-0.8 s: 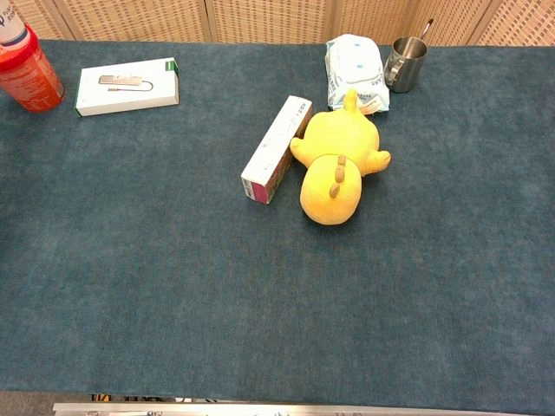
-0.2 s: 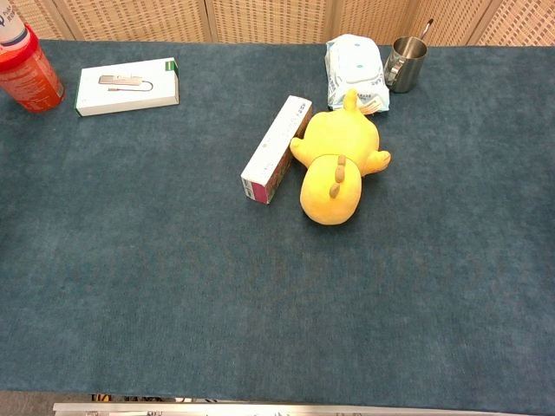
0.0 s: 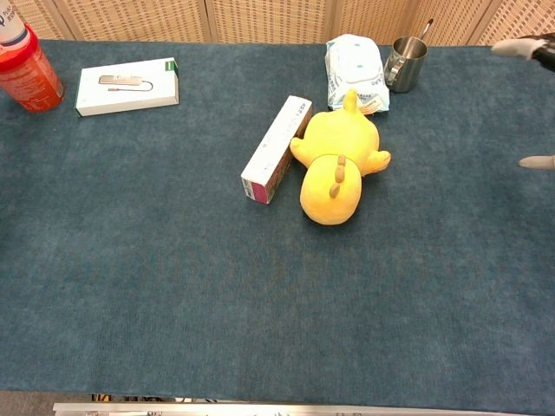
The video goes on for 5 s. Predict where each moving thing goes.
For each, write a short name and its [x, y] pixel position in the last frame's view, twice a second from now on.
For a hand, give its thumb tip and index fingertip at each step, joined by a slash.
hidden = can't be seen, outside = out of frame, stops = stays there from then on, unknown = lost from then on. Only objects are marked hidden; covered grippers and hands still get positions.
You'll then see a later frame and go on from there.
five-fingered robot hand: [520, 162]/[493, 49] [401, 142]/[377, 57] [349, 143]/[325, 75] [324, 158]/[300, 94] [309, 167]/[286, 105] [312, 149]/[294, 86] [303, 140]/[289, 81] [295, 140]/[286, 86] [297, 129]/[289, 73] [297, 130]/[290, 73] [298, 136]/[294, 82]

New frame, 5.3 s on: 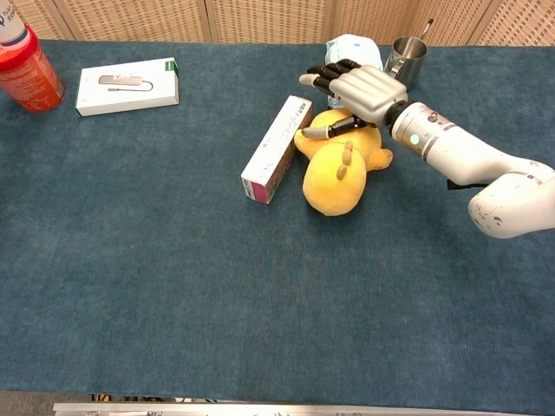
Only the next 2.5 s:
five-fingered robot hand: [303, 133]/[301, 79] [293, 144]/[288, 91] [296, 133]/[289, 75] [322, 123]/[309, 50] [432, 111]/[415, 6] outside

